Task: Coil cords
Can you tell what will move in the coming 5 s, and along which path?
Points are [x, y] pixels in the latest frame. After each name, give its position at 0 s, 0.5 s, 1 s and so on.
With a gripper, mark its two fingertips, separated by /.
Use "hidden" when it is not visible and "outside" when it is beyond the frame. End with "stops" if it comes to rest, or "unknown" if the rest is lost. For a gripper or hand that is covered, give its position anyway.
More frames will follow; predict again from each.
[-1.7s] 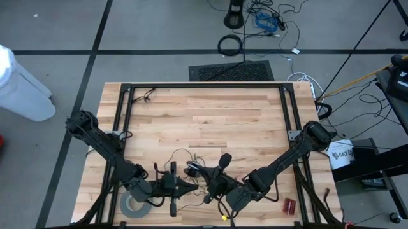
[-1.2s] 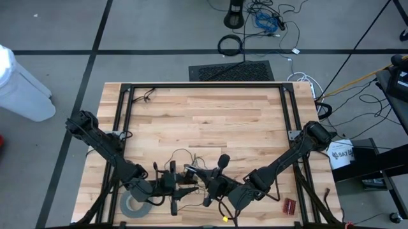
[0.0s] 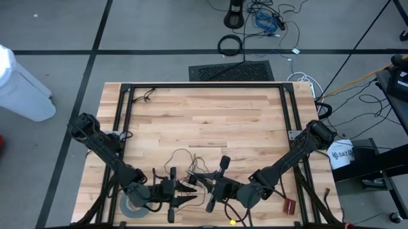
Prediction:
black wire spool: [193, 179] [199, 185] [200, 191] [200, 191] [203, 197] stops
robot's left gripper: [197, 191]/[197, 196] [192, 197]/[192, 203] [182, 195]/[182, 201] [184, 206]/[184, 208] [191, 202]/[192, 214] [199, 202]/[201, 213] [199, 205]/[201, 214] [202, 211]/[203, 218] [202, 213]/[202, 213] [189, 205]/[189, 206] [174, 210]/[174, 210]
robot's right gripper: [194, 174]/[194, 174] [200, 179]/[200, 179] [200, 185]/[200, 185] [201, 184]/[201, 184] [204, 189]/[204, 189] stops

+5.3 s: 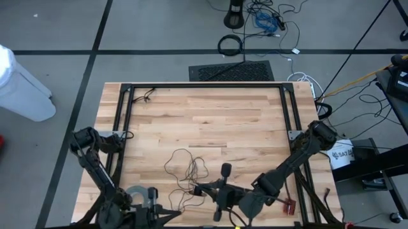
black wire spool: [198, 191] [198, 188] [198, 187] [198, 187] [199, 190] [201, 196] [206, 206] [207, 209] [207, 211] stops
robot's left gripper: [180, 214]/[180, 214] [197, 214]/[197, 214] [206, 208]/[206, 208] [210, 201]/[210, 202] [208, 200]/[209, 204] [200, 214]/[200, 221] [195, 219]/[195, 227] [195, 214]/[196, 221] [199, 214]/[199, 221] [195, 218]/[195, 225] [199, 212]/[200, 219]
robot's right gripper: [198, 186]/[198, 186] [198, 181]/[198, 181] [198, 181]/[198, 181] [198, 181]/[198, 181] [197, 183]/[197, 183] [204, 190]/[204, 190] [208, 201]/[208, 201] [207, 204]/[207, 204] [206, 206]/[206, 206] stops

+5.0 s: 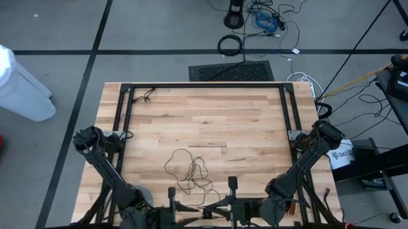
black wire spool: [207, 214] [207, 213] [207, 208] [198, 206] [194, 204] [194, 202] [193, 203] [191, 206] [192, 206] [193, 205] [197, 206]
robot's left gripper: [199, 212]/[200, 219] [203, 213]/[203, 218] [201, 213]/[201, 213] [192, 211]/[192, 211] [189, 207]/[189, 207] [188, 206]/[188, 206] [187, 206]/[187, 206] [186, 209]/[186, 209] [186, 208]/[186, 208] [187, 208]/[187, 209] [187, 207]/[186, 215]
robot's right gripper: [205, 207]/[205, 207] [205, 207]/[205, 207] [209, 202]/[209, 200] [215, 224]/[215, 217] [206, 210]/[205, 204] [203, 207]/[203, 200] [202, 204]/[202, 197] [200, 205]/[200, 198] [199, 203]/[199, 197] [198, 199]/[198, 199] [202, 200]/[202, 200]

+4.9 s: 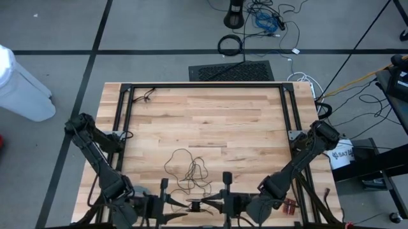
black wire spool: [196, 206] [200, 207] [205, 210] [209, 216] [209, 216] [209, 216] [209, 216] [209, 216] [209, 216] [209, 215] [206, 207]
robot's left gripper: [188, 207]/[188, 214] [183, 218]/[181, 226] [202, 220]/[201, 228] [208, 212]/[208, 222] [210, 201]/[210, 214] [211, 198]/[212, 212] [211, 201]/[212, 210] [212, 205]/[212, 207] [209, 206]/[209, 206] [190, 201]/[190, 201] [181, 208]/[181, 208]
robot's right gripper: [201, 199]/[201, 199] [205, 196]/[205, 196] [212, 204]/[212, 204] [215, 208]/[215, 208] [215, 208]/[215, 208] [215, 208]/[215, 208] [215, 208]/[215, 208] [215, 208]/[215, 208] [215, 208]/[215, 208] [215, 208]/[215, 208] [213, 201]/[213, 201]

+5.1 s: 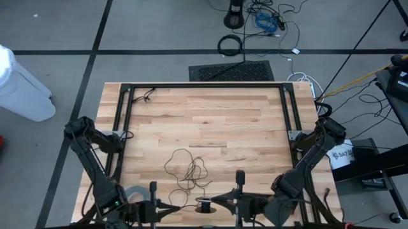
black wire spool: [205, 205] [205, 202] [200, 194] [198, 188] [197, 186] [195, 184] [195, 183] [193, 186] [194, 189] stops
robot's left gripper: [180, 208]/[180, 208] [179, 205]/[179, 205] [185, 198]/[185, 198] [175, 210]/[175, 210] [183, 206]/[183, 206] [200, 199]/[200, 199] [206, 199]/[206, 199] [206, 200]/[206, 208] [207, 207]/[207, 215] [206, 209]/[206, 218] [204, 215]/[202, 228]
robot's right gripper: [212, 199]/[212, 199] [211, 195]/[211, 195] [205, 185]/[205, 185] [205, 183]/[205, 183] [204, 181]/[204, 181] [202, 178]/[202, 178] [202, 179]/[202, 179] [201, 179]/[201, 179] [198, 185]/[198, 185] [199, 185]/[199, 185] [200, 182]/[200, 182]

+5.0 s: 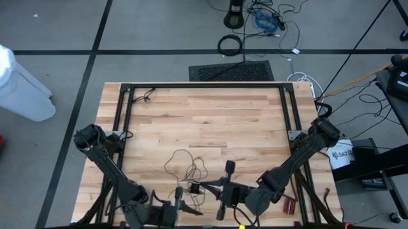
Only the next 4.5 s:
black wire spool: [195, 188] [202, 177] [200, 164] [202, 164] [205, 163] [211, 166] [214, 171] [218, 172] [221, 171] [224, 170]
thin black cord: [188, 177] [189, 179] [191, 178] [191, 178] [191, 178] [191, 179] [193, 179] [194, 179] stops
robot's left gripper: [204, 215]/[202, 228] [200, 217]/outside [205, 203]/[205, 217] [205, 197]/[205, 213] [200, 192]/[200, 207] [180, 212]/[177, 226] [187, 185]/[190, 198] [187, 156]/[192, 167] [205, 198]/[205, 212] [193, 184]/[193, 197]
robot's right gripper: [200, 182]/[200, 182] [208, 172]/[208, 172] [206, 159]/[206, 159] [208, 160]/[208, 160] [209, 159]/[209, 159] [217, 161]/[217, 161] [219, 167]/[219, 167] [223, 162]/[223, 162] [229, 166]/[229, 166] [229, 166]/[229, 166]

